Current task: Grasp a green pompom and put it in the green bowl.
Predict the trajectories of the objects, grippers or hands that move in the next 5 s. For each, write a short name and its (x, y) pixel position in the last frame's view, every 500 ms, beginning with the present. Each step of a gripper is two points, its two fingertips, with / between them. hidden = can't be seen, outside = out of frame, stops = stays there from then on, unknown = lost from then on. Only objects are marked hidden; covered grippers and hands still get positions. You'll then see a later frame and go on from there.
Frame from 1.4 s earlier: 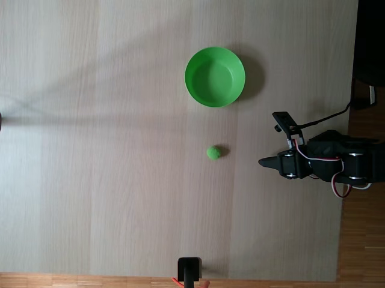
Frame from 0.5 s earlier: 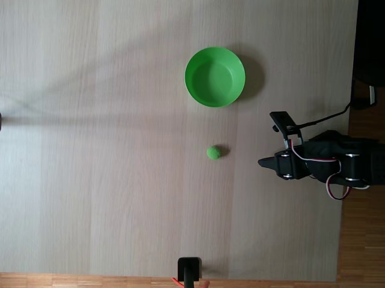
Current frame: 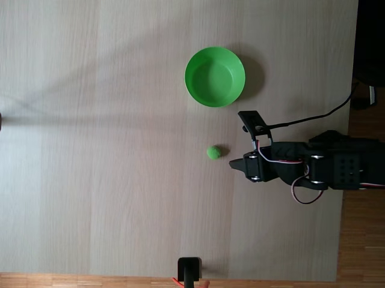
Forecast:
gripper: (232, 160)/(232, 160) (210, 160)/(210, 160) (215, 157)/(211, 158) (216, 157)/(201, 159) (225, 148)/(209, 150) (226, 148)/(211, 150) (226, 148)/(211, 150) (226, 148)/(211, 151) (218, 149)/(203, 152) (217, 153)/(203, 157) (218, 154)/(215, 154)

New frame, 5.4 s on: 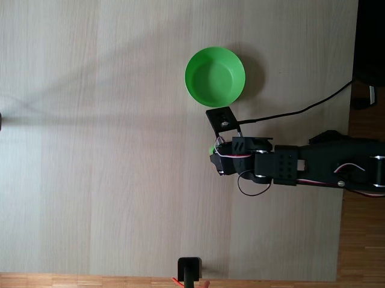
green pompom: (216, 152) (224, 117) (228, 91) (218, 82) (207, 74) (203, 67) stops
gripper: (216, 154)/(214, 154) (215, 136)/(214, 136) (228, 92)/(226, 92) (225, 81)/(217, 78) (223, 84)/(212, 81) (235, 131)/(235, 131) (248, 154)/(248, 154) (249, 161)/(249, 161) (253, 159)/(253, 159) (258, 156)/(258, 156) (258, 155)/(258, 155)

